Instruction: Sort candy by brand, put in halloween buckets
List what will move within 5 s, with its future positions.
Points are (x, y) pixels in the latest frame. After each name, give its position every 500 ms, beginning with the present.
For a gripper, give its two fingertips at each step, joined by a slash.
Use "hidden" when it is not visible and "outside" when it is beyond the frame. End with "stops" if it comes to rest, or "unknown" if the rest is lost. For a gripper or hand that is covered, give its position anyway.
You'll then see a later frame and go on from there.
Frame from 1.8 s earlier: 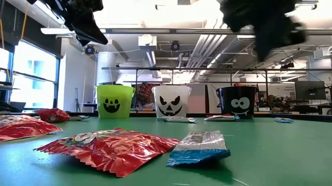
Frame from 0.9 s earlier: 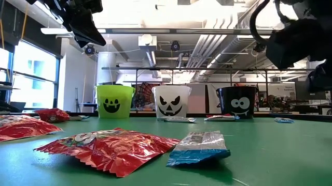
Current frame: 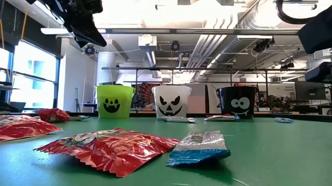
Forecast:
red candy packet: hidden (329, 127) (322, 129) (316, 130) (316, 130) (316, 130) (316, 129) (296, 114) (250, 82) (203, 61) (175, 63)
robot's right gripper: outside outside outside (324, 105)/(324, 105) (311, 95)/(304, 101) (316, 115)/(301, 126) outside/(318, 142) (320, 138)/(318, 139) (278, 86)/(278, 86) (190, 56)/(190, 56) (187, 56)/(187, 56)

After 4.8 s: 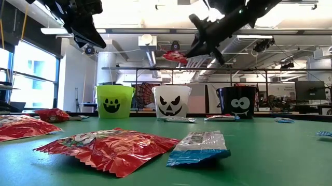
red candy packet: (175, 57) (174, 72) (172, 86) hidden hidden hidden hidden hidden hidden hidden hidden
robot's left gripper: (105, 47)/(105, 47) (106, 48)/(106, 48) (106, 48)/(106, 48) (106, 49)/(106, 49) (99, 52)/(99, 52) (95, 53)/(95, 53) (90, 48)/(90, 48) (70, 46)/(70, 45) (66, 68)/(56, 60) (46, 86)/(24, 76) (31, 116)/outside
robot's right gripper: (184, 57)/(184, 57) (184, 65)/(184, 65) (177, 84)/(177, 84) (179, 88)/(182, 89) (174, 74)/(175, 74) (162, 77)/(162, 77) (168, 79)/(168, 79) (195, 71)/(195, 71) stops

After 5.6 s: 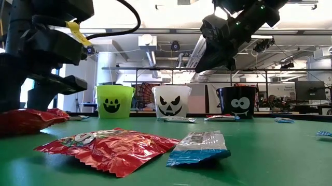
red candy packet: (24, 121) (45, 100) (109, 59) (147, 51) (160, 69) (170, 83) hidden hidden hidden hidden hidden
robot's left gripper: (28, 133)/(8, 133) (23, 115)/(22, 115) (106, 62)/(106, 61) (148, 47)/(148, 47) (166, 69)/(166, 69) (163, 84)/(163, 83) (164, 82)/(166, 81) (182, 72)/(182, 72) (171, 60)/(171, 60) (127, 67)/(127, 67) (51, 91)/(50, 90)
robot's right gripper: (196, 72)/(196, 72) (196, 72)/(196, 72) (196, 72)/(196, 72) (194, 70)/(194, 70) (194, 70)/(194, 70) (194, 70)/(194, 70) (194, 70)/(194, 70) (213, 69)/(213, 69) (250, 63)/(250, 63) (281, 64)/(281, 64) (268, 69)/(268, 69)

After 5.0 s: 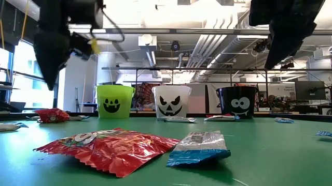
red candy packet: (52, 115) (54, 115) (71, 109) (111, 87) (155, 56) (167, 72) (179, 87) (178, 86) (178, 86) (177, 85) hidden
robot's left gripper: (51, 91)/(50, 90) (41, 113)/(41, 114) (51, 117)/(51, 117) (106, 78)/(106, 78) (151, 54)/(151, 54) (176, 73)/(176, 73) (177, 85)/(177, 85) (175, 81)/(177, 80) (174, 80)/(178, 77) (173, 81)/(176, 79) (171, 81)/(174, 81)
robot's right gripper: (268, 69)/(268, 69) (265, 70)/(265, 70) (259, 65)/(259, 65) (251, 63)/(251, 63) (245, 65)/(245, 65) (241, 67)/(241, 67) (237, 64)/(237, 64) (235, 62)/(236, 63) (235, 59)/(240, 66) (238, 59)/(242, 66) (239, 58)/(244, 66)

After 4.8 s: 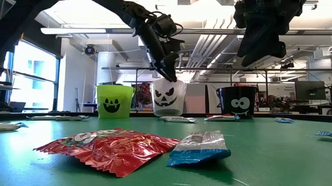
robot's left gripper: (171, 81)/(174, 81) (172, 83)/(175, 81) (171, 73)/(172, 72) (170, 58)/(170, 58) (161, 48)/(161, 48) (160, 47)/(160, 47) (160, 47)/(160, 47) (159, 36)/(159, 36) (156, 38)/(156, 38) stops
robot's right gripper: (239, 58)/(243, 66) (240, 58)/(244, 66) (246, 61)/(250, 68) (304, 56)/(305, 61) outside outside outside outside outside outside outside

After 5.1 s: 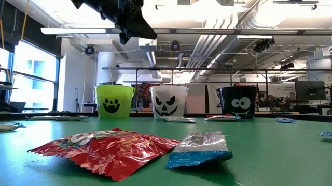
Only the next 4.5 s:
red candy packet: hidden hidden hidden hidden (205, 56) (193, 62) (181, 69) (172, 76) hidden hidden
robot's left gripper: (156, 37)/(156, 37) (155, 39)/(155, 39) (155, 40)/(155, 40) (156, 38)/(156, 38) (155, 31)/(155, 31) (150, 16)/(150, 16) (150, 22)/(150, 22) (149, 25)/(149, 25) (147, 28)/(147, 28) (146, 29)/(146, 29)
robot's right gripper: outside outside outside outside (235, 62)/(235, 62) (189, 68)/(189, 68) (187, 62)/(187, 62) (175, 78)/(175, 78) (172, 90)/(174, 91) (169, 82)/(174, 84)

